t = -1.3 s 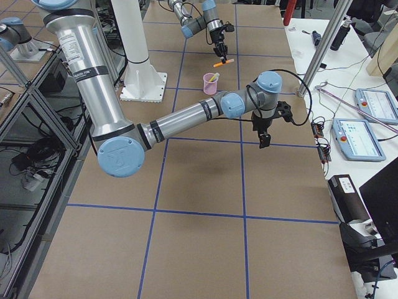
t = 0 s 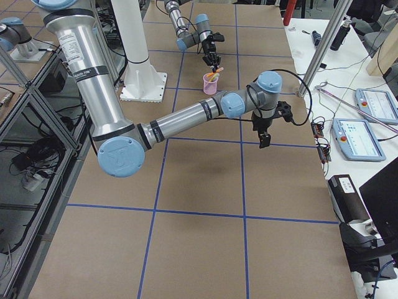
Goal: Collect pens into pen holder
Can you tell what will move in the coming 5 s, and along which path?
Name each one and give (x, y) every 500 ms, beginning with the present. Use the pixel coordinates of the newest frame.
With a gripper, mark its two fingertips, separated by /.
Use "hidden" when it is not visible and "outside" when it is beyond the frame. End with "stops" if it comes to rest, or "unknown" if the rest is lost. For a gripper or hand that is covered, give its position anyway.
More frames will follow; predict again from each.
orange pen: (215, 72) (214, 76) (212, 79) (211, 82) stops
robot's left gripper: (217, 73)/(215, 73) (218, 73)/(213, 73) (221, 70)/(211, 70) (235, 59)/(226, 60) (248, 31)/(240, 33) (251, 6)/(244, 9) outside outside outside stops
robot's right gripper: (255, 131)/(262, 147) (255, 131)/(262, 147) (256, 132)/(262, 147) (258, 136)/(264, 153) (251, 159)/(257, 178) (244, 173)/(246, 194) (238, 180)/(239, 202) (237, 183)/(237, 204) (236, 182)/(237, 204) (235, 184)/(235, 206) (234, 185)/(233, 207)

